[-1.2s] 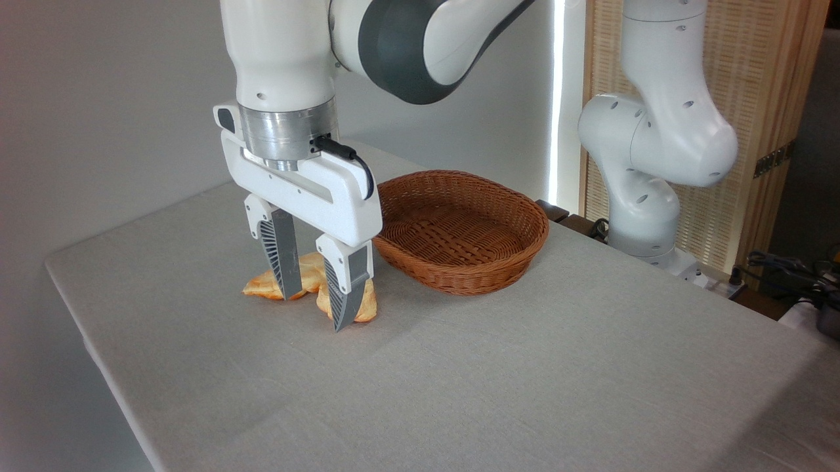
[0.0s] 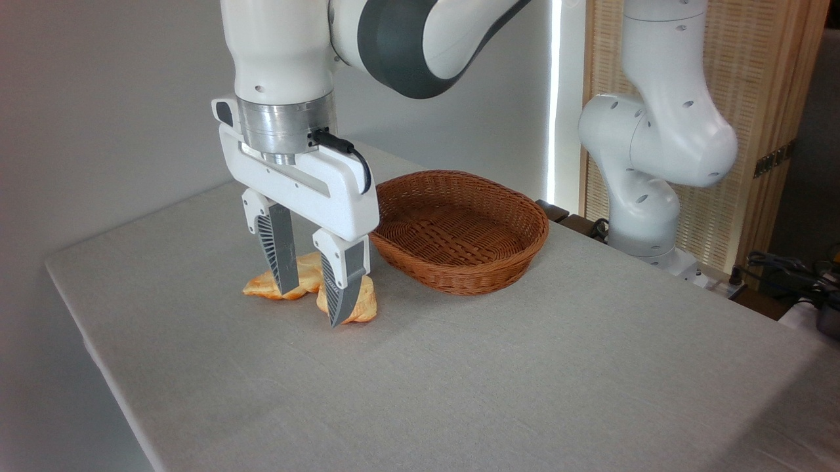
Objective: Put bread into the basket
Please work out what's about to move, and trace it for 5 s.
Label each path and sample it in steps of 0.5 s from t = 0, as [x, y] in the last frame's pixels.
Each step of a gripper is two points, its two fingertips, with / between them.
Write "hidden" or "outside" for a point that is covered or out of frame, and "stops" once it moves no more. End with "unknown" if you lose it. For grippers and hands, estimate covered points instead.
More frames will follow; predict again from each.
round bread roll: [346, 298] [346, 298] [346, 298] [346, 298] [344, 296] [339, 291] [333, 286] [361, 265] [411, 233] [450, 221] [464, 232]
robot gripper: [286, 294]/[335, 326] [287, 291]/[333, 323] [302, 282]/[340, 313] [322, 284]/[355, 313] [332, 284]/[360, 311] [328, 281]/[350, 304] [324, 279]/[341, 296] [354, 259]/[368, 274] [406, 228]/[418, 241] [438, 212]/[457, 226] [423, 217]/[454, 238]

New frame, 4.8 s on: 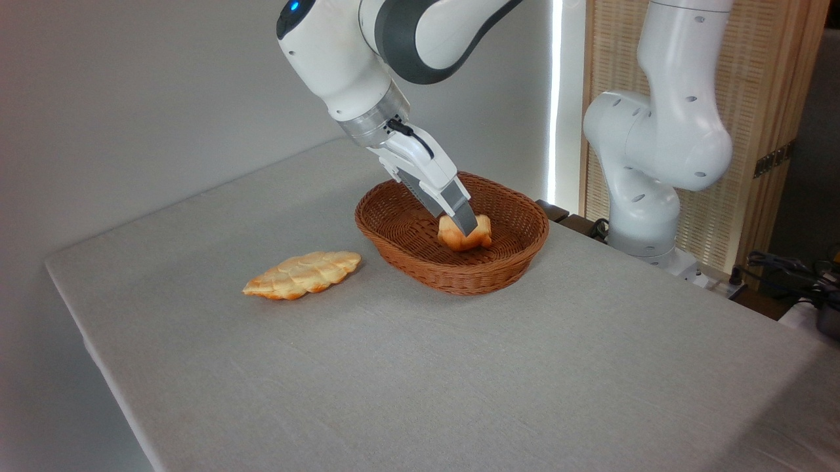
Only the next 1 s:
robot gripper: [440, 215]/[470, 233] [398, 220]/[429, 244] [337, 250]/[373, 278]

